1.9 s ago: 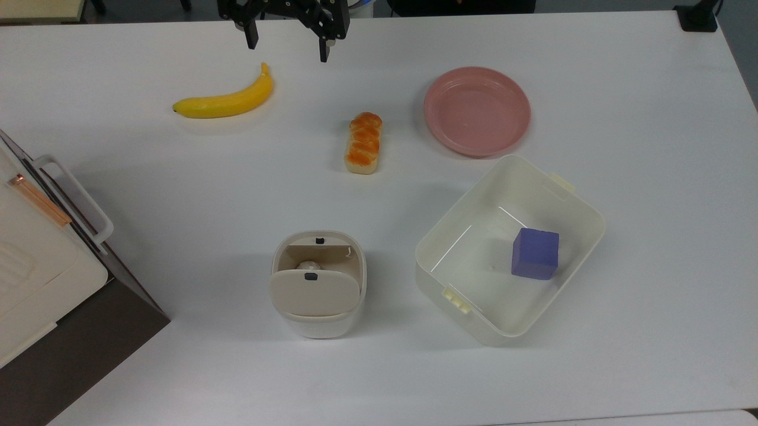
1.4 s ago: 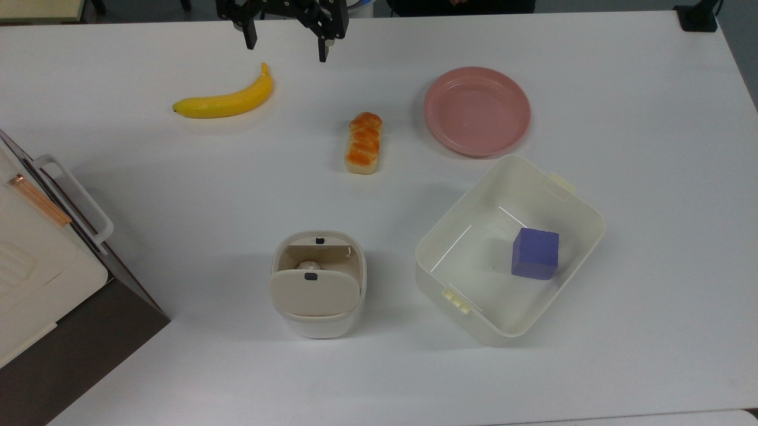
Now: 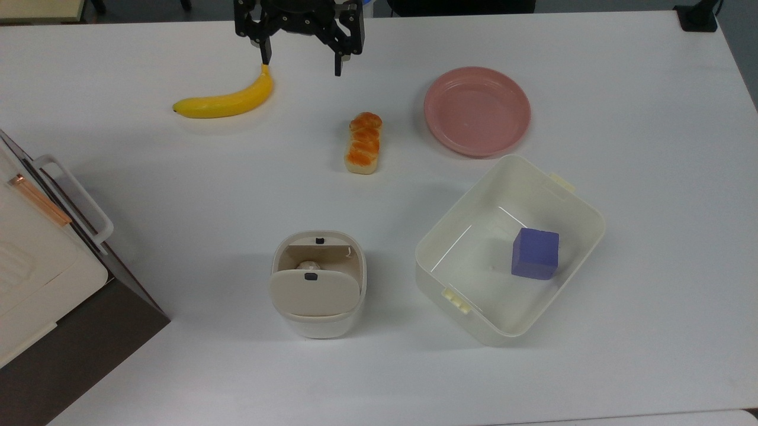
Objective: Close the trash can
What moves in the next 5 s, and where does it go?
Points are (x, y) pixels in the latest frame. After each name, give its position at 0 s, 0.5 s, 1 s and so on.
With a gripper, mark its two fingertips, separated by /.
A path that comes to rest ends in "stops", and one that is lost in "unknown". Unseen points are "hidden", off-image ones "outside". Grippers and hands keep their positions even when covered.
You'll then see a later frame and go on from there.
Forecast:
small white trash can: (319, 285) (319, 285) (319, 285) (319, 285) (319, 285) (319, 285) (319, 285) (320, 284) (321, 282) (332, 301) (336, 306)
gripper: (271, 62)/(336, 72) (280, 87)/(320, 94) (303, 199)/(304, 199) (311, 242)/(312, 242) (285, 290)/(285, 290) (299, 282)/(299, 283) (311, 242)/(312, 242) (304, 238)/(305, 238) (300, 234)/(300, 234) (316, 261)/(316, 261) (321, 265)/(322, 266)

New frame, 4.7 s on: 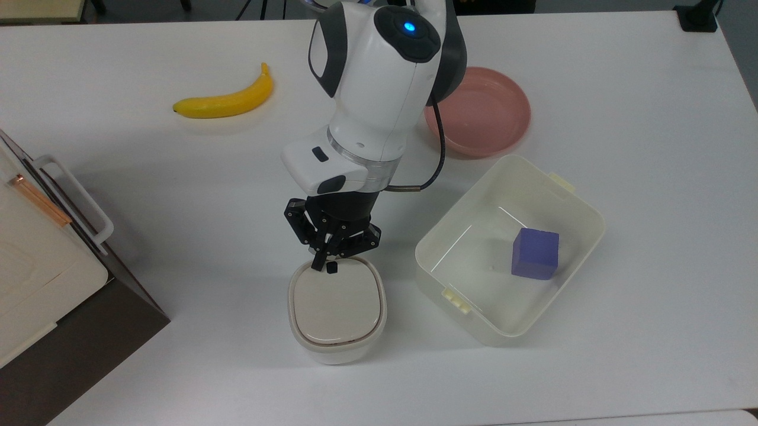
small white trash can: (338, 310) (337, 305) (353, 311) (355, 318) (354, 309) stops
gripper: (319, 266)/(319, 266) (318, 253)/(318, 254) (329, 249)/(330, 249) (330, 249)/(335, 249) (326, 239)/(329, 239) (296, 231)/(302, 233) (257, 163)/(268, 166) (246, 101)/(258, 103) (220, 42)/(236, 43) (253, 57)/(272, 58) (244, 50)/(288, 53)

